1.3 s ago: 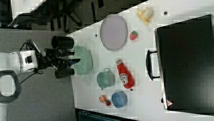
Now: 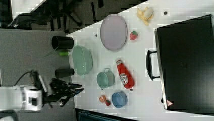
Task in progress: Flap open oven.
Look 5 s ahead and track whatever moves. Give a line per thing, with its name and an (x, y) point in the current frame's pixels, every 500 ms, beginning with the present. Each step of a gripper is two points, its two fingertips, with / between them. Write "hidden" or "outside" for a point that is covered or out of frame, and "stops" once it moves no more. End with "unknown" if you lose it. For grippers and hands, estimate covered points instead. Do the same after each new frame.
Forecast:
oven door with black handle: (158, 66) (158, 66) (158, 66) (158, 66) (158, 66) (158, 66) (155, 65) (153, 65) (152, 64) stops
robot gripper: (84, 89)/(82, 86) (104, 82)/(102, 79) (124, 76)/(122, 73) (145, 72)/(143, 70) (153, 68)/(152, 66) (157, 64)/(156, 63) (152, 64)/(151, 63) (147, 64)/(147, 63) (145, 65)/(145, 63) (145, 66)/(145, 64) (144, 67)/(144, 65)

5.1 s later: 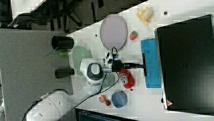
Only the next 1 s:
robot gripper: (144, 67)/(144, 66) (123, 60)/(122, 58) (107, 54)/(105, 52)

